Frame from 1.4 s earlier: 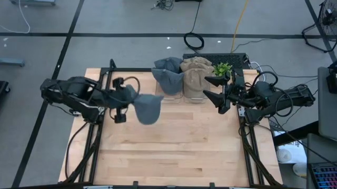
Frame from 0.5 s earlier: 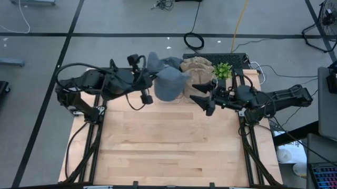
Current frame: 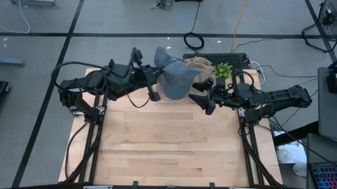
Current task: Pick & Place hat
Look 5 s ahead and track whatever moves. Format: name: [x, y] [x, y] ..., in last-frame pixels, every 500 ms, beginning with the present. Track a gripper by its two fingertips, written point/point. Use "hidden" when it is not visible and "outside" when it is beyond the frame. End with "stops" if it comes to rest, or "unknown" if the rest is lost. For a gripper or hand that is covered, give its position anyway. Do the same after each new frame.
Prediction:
blue baseball cap: [175, 76] [178, 79] [180, 83] [182, 90] [181, 103] [178, 110] [177, 112] [176, 112] [177, 113] [176, 109] [172, 99]
robot's left gripper: [166, 67]/[166, 67] [172, 68]/[172, 68] [172, 68]/[172, 69] [168, 73]/[171, 81] [164, 84]/[165, 97] [163, 86]/[162, 98] [171, 96]/[169, 107] [172, 105]/[170, 111] [170, 108]/[170, 109] [159, 96]/[158, 97] [151, 80]/[151, 81]
robot's right gripper: [189, 94]/[190, 84] [185, 93]/[186, 86] [186, 89]/[186, 89] [192, 100]/[192, 100] [192, 113]/[192, 113] [188, 118]/[188, 118] [187, 119]/[187, 119] [188, 119]/[188, 119] [188, 119]/[187, 119] [197, 108]/[196, 103] [210, 98]/[209, 92]

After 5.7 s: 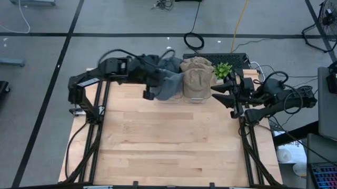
robot's left gripper: [164, 78]/[164, 79] [169, 73]/[169, 74] [172, 78]/[171, 79] [168, 80]/[168, 81] [165, 75]/[166, 83] [167, 88]/[166, 96] [167, 93]/[166, 98] [168, 93]/[168, 93] [166, 73]/[166, 73] [167, 76]/[167, 76] [165, 76]/[166, 76]

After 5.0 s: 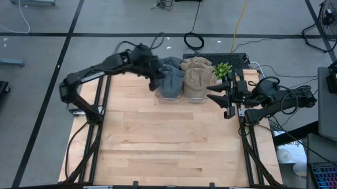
robot's left gripper: [165, 76]/[166, 76] [146, 82]/[146, 82] [125, 87]/[125, 87] [130, 92]/[130, 92] [130, 99]/[130, 99] [125, 94]/[126, 96] [125, 99]/[125, 103] [130, 103]/[129, 107] [132, 102]/[131, 105] stops
robot's right gripper: [207, 94]/[207, 88] [207, 94]/[207, 88] [205, 98]/[205, 92] [212, 100]/[212, 93] [215, 103]/[216, 98] [214, 104]/[214, 99] [215, 104]/[215, 99] [212, 103]/[213, 99] [210, 104]/[212, 100] [208, 109]/[210, 105] [208, 109]/[210, 105]

